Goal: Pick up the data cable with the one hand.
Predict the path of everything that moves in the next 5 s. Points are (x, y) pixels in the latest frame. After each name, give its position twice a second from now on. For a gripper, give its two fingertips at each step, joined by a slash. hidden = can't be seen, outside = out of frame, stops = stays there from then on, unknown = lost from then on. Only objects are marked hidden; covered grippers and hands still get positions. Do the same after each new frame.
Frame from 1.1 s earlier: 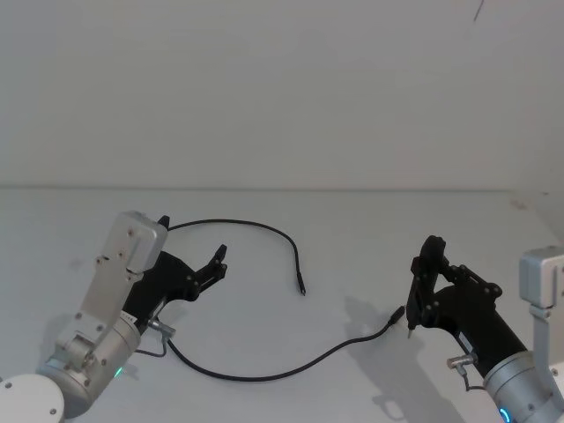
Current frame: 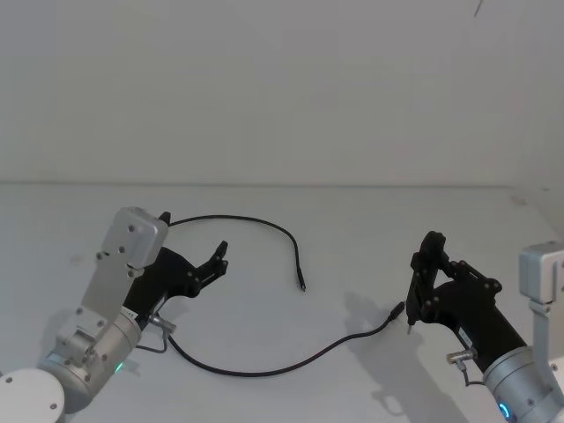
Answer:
black data cable: (248, 303) (248, 303) (248, 303) (248, 303) (248, 303) (248, 303) (248, 303) (247, 302) (246, 302) (238, 298) (229, 294)
black metal-tipped tool: (422, 284) (422, 284) (422, 284) (422, 284) (422, 284) (422, 284) (422, 284) (421, 283) (421, 281) (417, 263) (413, 239)
robot's left gripper: (171, 216)/(226, 247) (195, 225)/(246, 260) (237, 250)/(280, 292) (285, 288)/(322, 333) (303, 300)/(341, 341) (319, 311)/(357, 353) (332, 322)/(360, 354) (341, 333)/(352, 346) (343, 338)/(346, 341) (329, 330)/(332, 333) (310, 325)/(312, 329)
robot's right gripper: (418, 257)/(435, 253) (418, 257)/(435, 253) (418, 257)/(435, 253) (418, 258)/(435, 253) (418, 257)/(435, 253) (418, 258)/(435, 253) (418, 257)/(435, 253) (418, 257)/(435, 253) (418, 257)/(435, 253) (416, 234)/(433, 229) (415, 209)/(433, 203)

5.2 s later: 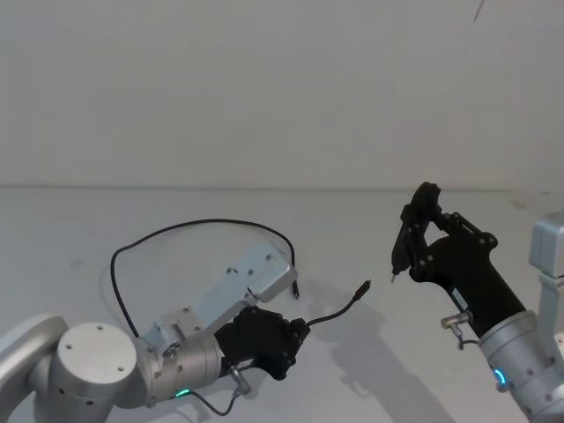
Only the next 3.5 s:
black metal-tipped tool: (412, 230) (394, 222) (387, 225) (385, 227) (383, 229) (382, 232) (381, 234) (380, 236)
robot's right gripper: (409, 204)/(427, 199) (392, 202)/(409, 197) (385, 204)/(401, 200) (381, 205)/(397, 201) (382, 205)/(398, 201) (381, 208)/(397, 204) (379, 211)/(395, 207) (378, 212)/(394, 208)

